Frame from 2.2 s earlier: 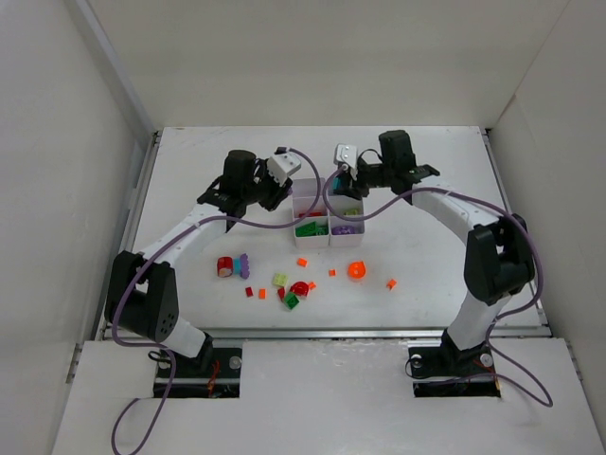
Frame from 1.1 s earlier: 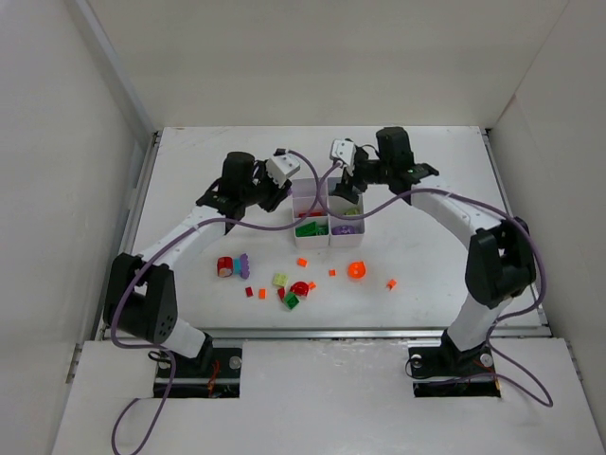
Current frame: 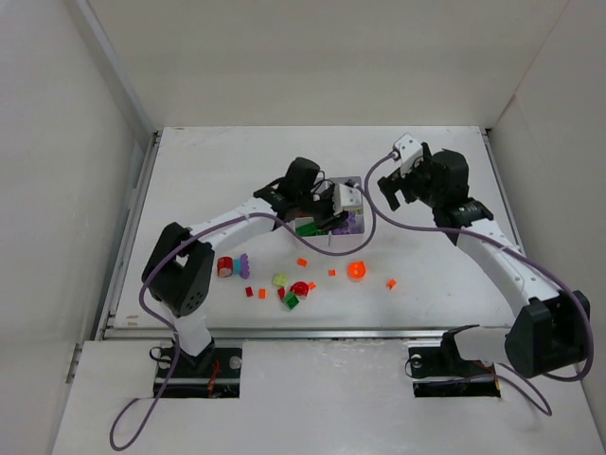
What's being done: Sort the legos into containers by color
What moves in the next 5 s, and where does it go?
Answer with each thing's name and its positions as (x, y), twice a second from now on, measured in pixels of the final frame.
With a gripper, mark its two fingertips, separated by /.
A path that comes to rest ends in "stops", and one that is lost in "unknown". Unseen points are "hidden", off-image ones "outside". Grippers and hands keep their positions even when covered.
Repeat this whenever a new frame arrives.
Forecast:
round orange lego piece: (356, 270) (356, 270) (356, 270) (356, 270) (356, 270) (356, 271) (355, 271) (333, 206) (319, 172) stops
robot's left gripper: (346, 213)/(347, 223) (350, 217)/(352, 227) (346, 206)/(352, 235) (314, 178)/(330, 208) (240, 190)/(269, 208) (239, 186)/(269, 203) (239, 187)/(269, 204) (240, 188)/(270, 205) (243, 191)/(274, 206) (249, 197)/(280, 211) (250, 199)/(280, 213)
robot's right gripper: (381, 188)/(407, 166) (385, 194)/(411, 172) (384, 194)/(410, 171) (393, 173)/(425, 162) (348, 262)/(365, 255) (353, 274)/(366, 270) (357, 270)/(357, 270) (341, 220)/(341, 220) (320, 173)/(320, 173) stops

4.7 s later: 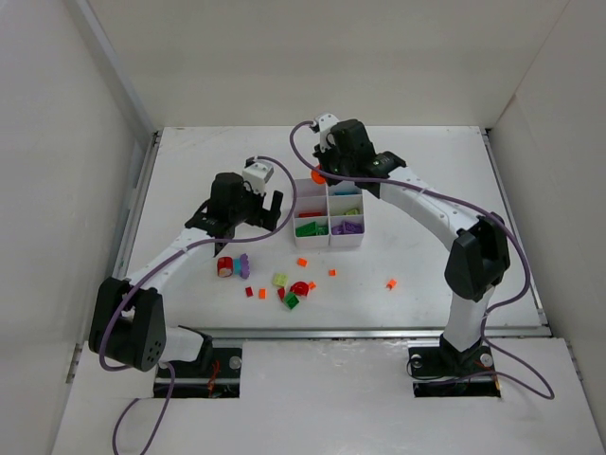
round orange lego piece: (319, 174) (315, 174) (314, 190) hidden hidden hidden hidden hidden hidden hidden hidden
robot's left gripper: (250, 199)/(280, 213) (250, 201)/(280, 215) (250, 202)/(280, 215) (250, 205)/(280, 219) (249, 207)/(279, 221) (247, 207)/(277, 220) (246, 206)/(276, 219) (242, 206)/(272, 218) stops
robot's right gripper: (322, 172)/(322, 172) (318, 172)/(318, 172) (306, 182)/(320, 174) (339, 194)/(359, 187) (385, 282)/(405, 287) (383, 282)/(396, 287) (383, 267)/(388, 268) (316, 155)/(320, 154) (307, 176)/(311, 175) (302, 188)/(316, 184) (312, 190)/(328, 184)

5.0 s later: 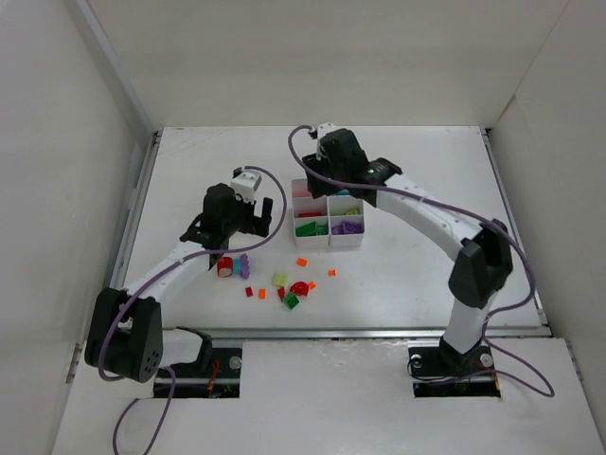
small orange lego: (331, 272) hidden hidden hidden (331, 274) (315, 281) (315, 281) (316, 280) (318, 280) (322, 273) (316, 208)
robot's right gripper: (309, 188)/(325, 181) (335, 271)/(348, 262) (331, 277)/(343, 267) (325, 277)/(336, 269) (327, 272)/(331, 270) (323, 274)/(334, 266) (314, 275)/(321, 264) (315, 279)/(318, 272) (316, 277)/(316, 277) (322, 275)/(322, 275) (325, 225)/(325, 225)

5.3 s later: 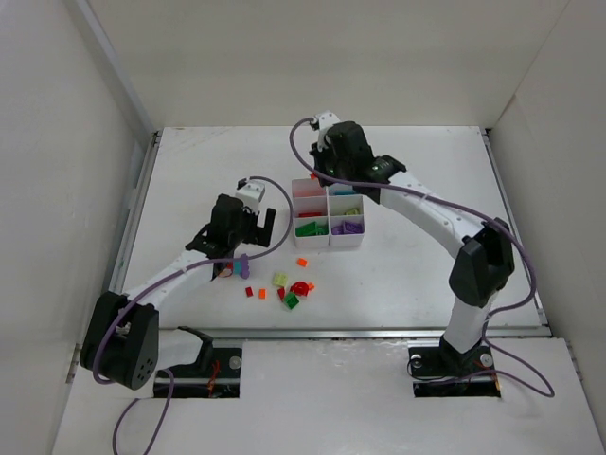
robot's left gripper: (237, 216)/(269, 227) (230, 218)/(262, 226) (230, 218)/(262, 226) (225, 221)/(258, 227) (221, 216)/(254, 224) (209, 214)/(245, 223) (191, 216)/(229, 220) (183, 219)/(221, 218) stops
robot's right gripper: (315, 173)/(315, 173) (309, 182)/(309, 182) (305, 189)/(315, 184) (304, 229)/(317, 218) (307, 266)/(317, 253) (302, 268)/(310, 257) (297, 264)/(304, 255) (299, 266)/(304, 259) (298, 267)/(300, 264) (273, 192)/(276, 190) (305, 187)/(309, 186)

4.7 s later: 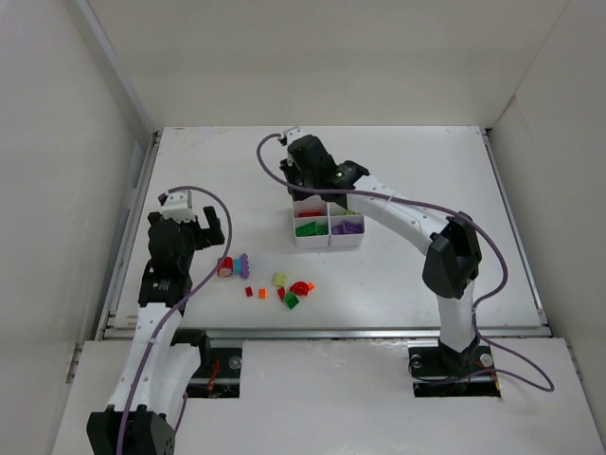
small orange lego: (312, 285) (312, 285) (312, 285) (312, 285) hidden hidden hidden (290, 242) hidden hidden hidden
robot's right gripper: (291, 189)/(295, 187) (302, 190)/(309, 188) (297, 197)/(312, 191) (320, 282)/(328, 272) (313, 297)/(321, 286) (305, 289)/(310, 282) (312, 282)/(312, 282) (295, 237)/(295, 237) (311, 185)/(311, 185) (306, 193)/(317, 187) (293, 208)/(305, 196)

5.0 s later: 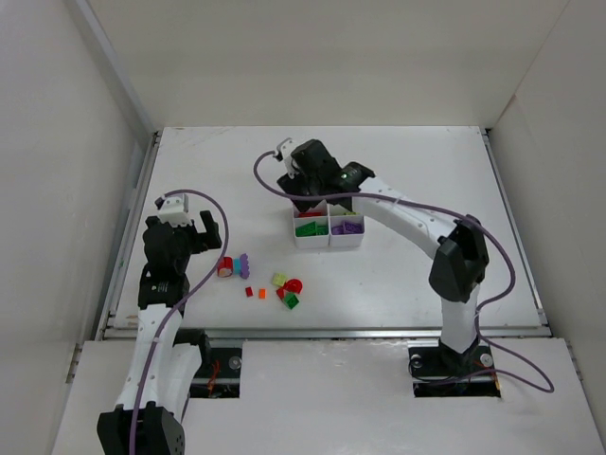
lime green lego brick: (278, 280) hidden hidden hidden hidden hidden hidden hidden (338, 212) stops
robot's left gripper: (179, 226)/(215, 223) (180, 226)/(216, 223) (179, 225)/(215, 222) (179, 225)/(215, 222) (178, 224)/(215, 222) (178, 225)/(215, 223) (179, 226)/(215, 224) (180, 227)/(216, 226) (177, 224)/(213, 224) (162, 222)/(201, 220) (161, 219)/(201, 218)
robot's right gripper: (295, 204)/(307, 192) (282, 280)/(292, 264) (275, 287)/(284, 271) (276, 280)/(282, 272) (277, 253)/(284, 245) (340, 190)/(351, 188) (340, 202)/(350, 201) (330, 210)/(352, 205) (291, 259)/(307, 240) (290, 310)/(300, 294) (287, 318)/(303, 300)

